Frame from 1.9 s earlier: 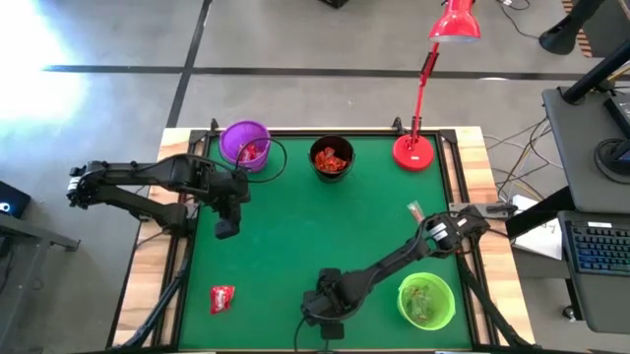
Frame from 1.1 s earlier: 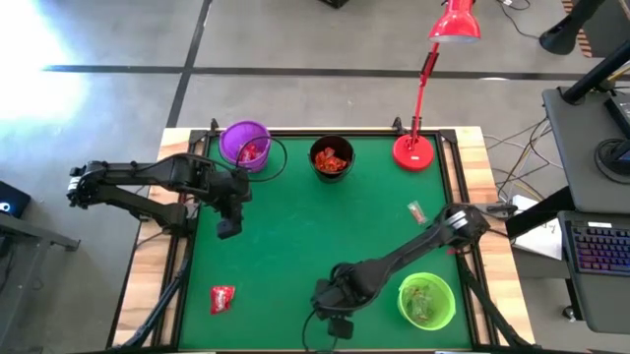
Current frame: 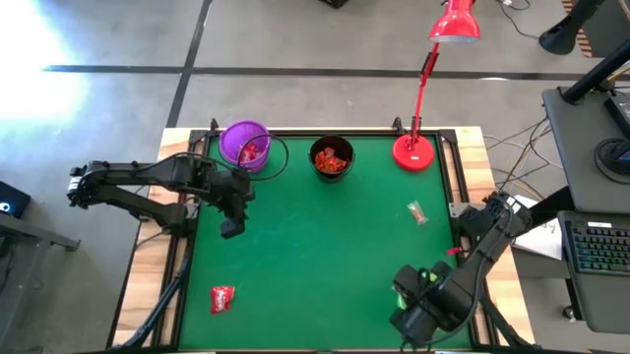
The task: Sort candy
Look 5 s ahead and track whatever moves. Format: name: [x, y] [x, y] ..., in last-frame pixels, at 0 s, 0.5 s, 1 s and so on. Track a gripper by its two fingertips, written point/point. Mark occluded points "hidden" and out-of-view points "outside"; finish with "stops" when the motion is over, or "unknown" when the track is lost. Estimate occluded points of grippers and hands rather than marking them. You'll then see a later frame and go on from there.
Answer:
robot's right gripper: [414, 298]/[415, 298] [435, 306]/[435, 306] [428, 309]/[429, 308] [424, 312]/[432, 306] [421, 300]/[431, 294] [395, 252]/[403, 245] [387, 207]/[396, 199] [416, 194]/[425, 189] [425, 201]/[434, 197] [423, 199]/[432, 194] [416, 208]/[424, 204]

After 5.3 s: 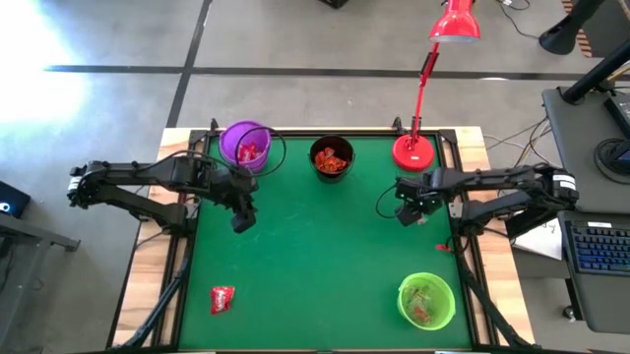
clear-wrapped orange candy: [417, 212] [417, 212] hidden hidden hidden hidden hidden hidden [417, 292] stops
robot's left gripper: [254, 202]/[257, 210] [254, 202]/[257, 210] [252, 202]/[255, 210] [252, 202]/[254, 211] [252, 202]/[254, 211] [252, 202]/[254, 211] [252, 203]/[253, 212] [250, 204]/[252, 213] [251, 204]/[252, 213] [245, 205]/[247, 214] [234, 218]/[239, 224]
robot's right gripper: [414, 214]/[422, 209] [414, 215]/[418, 213] [404, 209]/[404, 209] [396, 209]/[396, 209] [400, 252]/[400, 252] [407, 302]/[408, 301] [432, 295]/[432, 295] [429, 297]/[433, 295] [430, 301]/[437, 297] [404, 285]/[414, 278] [387, 210]/[397, 201]

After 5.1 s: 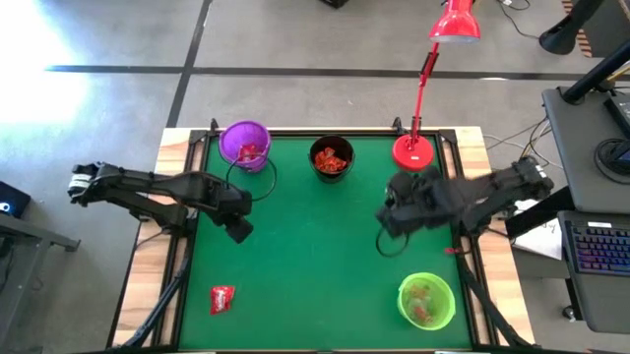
red candy packet: [222, 299] [222, 299] [222, 299] [222, 299] [222, 299] hidden [231, 285] [234, 257] [245, 238] [252, 237] hidden
robot's left gripper: [232, 221]/[238, 227] [230, 242]/[237, 246] [229, 263]/[237, 267] [215, 297]/[224, 299] [220, 301]/[229, 302] [218, 299]/[226, 300] [226, 298]/[226, 298] [234, 262]/[234, 262] [234, 212]/[234, 212] [239, 209]/[240, 210] [242, 219]/[251, 221]
robot's right gripper: [389, 197]/[398, 188] [401, 161]/[409, 151] [405, 157]/[413, 147] [407, 160]/[415, 151] [406, 167]/[414, 157] [405, 171]/[412, 161] [404, 171]/[412, 161] [398, 170]/[405, 160] [394, 170]/[401, 160] [392, 166]/[400, 157] [385, 165]/[392, 155]

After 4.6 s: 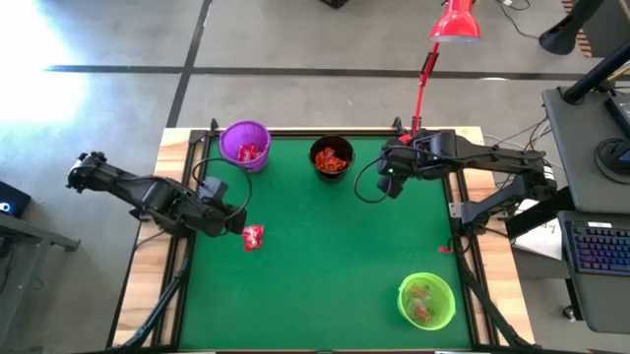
red candy packet: [252, 237] hidden hidden hidden [252, 237] [251, 230] [249, 204] [248, 168] hidden [246, 150] [247, 152]
robot's left gripper: [237, 212]/[241, 214] [243, 223]/[253, 226] [242, 239]/[252, 240] [246, 244]/[257, 245] [245, 239]/[255, 240] [246, 237]/[247, 238] [253, 224]/[253, 224] [245, 174]/[245, 174] [233, 140]/[233, 140] [245, 132]/[247, 132] [244, 134]/[249, 136]
robot's right gripper: [391, 166]/[399, 157] [385, 165]/[393, 155] [388, 172]/[394, 162] [390, 188]/[395, 177] [390, 192]/[395, 181] [389, 192]/[395, 182] [389, 192]/[394, 181] [385, 188]/[391, 177] [386, 180]/[392, 169] stops

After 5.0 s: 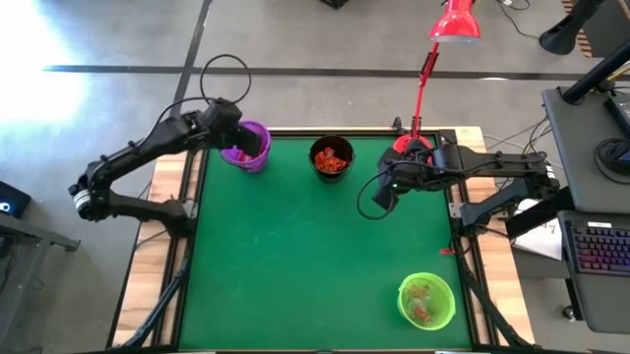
robot's left gripper: [244, 134]/[249, 136] [259, 160]/[263, 163] [260, 183]/[260, 188] [261, 193]/[260, 198] [260, 187]/[261, 192] [260, 189]/[261, 195] stops
robot's right gripper: [382, 178]/[389, 168] [369, 189]/[375, 180] [351, 219]/[349, 208] [360, 225]/[358, 216] [361, 219]/[363, 214] [363, 221]/[364, 214] [376, 221]/[375, 214] [379, 216]/[381, 209] [384, 218]/[386, 211] [385, 208]/[387, 201] [397, 197]/[397, 190]

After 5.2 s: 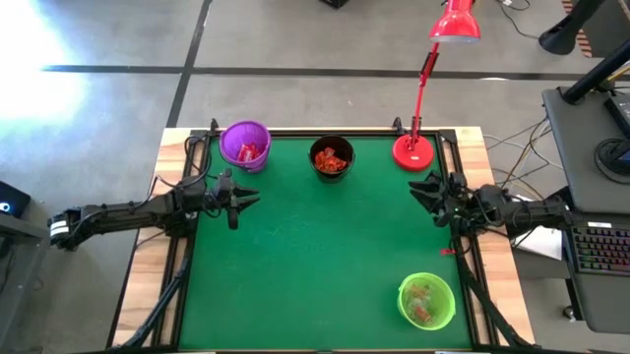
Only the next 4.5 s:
robot's left gripper: [260, 193]/[261, 198] [257, 185]/[259, 190] [257, 185]/[259, 189] [257, 185]/[259, 189] [257, 185]/[259, 190] [257, 185]/[259, 189] [257, 182]/[259, 187] [258, 184]/[259, 189] [246, 180]/[247, 186] [247, 182]/[249, 188]
robot's right gripper: [404, 192]/[403, 186] [404, 192]/[403, 186] [403, 189]/[405, 180] [400, 198]/[401, 189] [397, 215]/[396, 206] stops

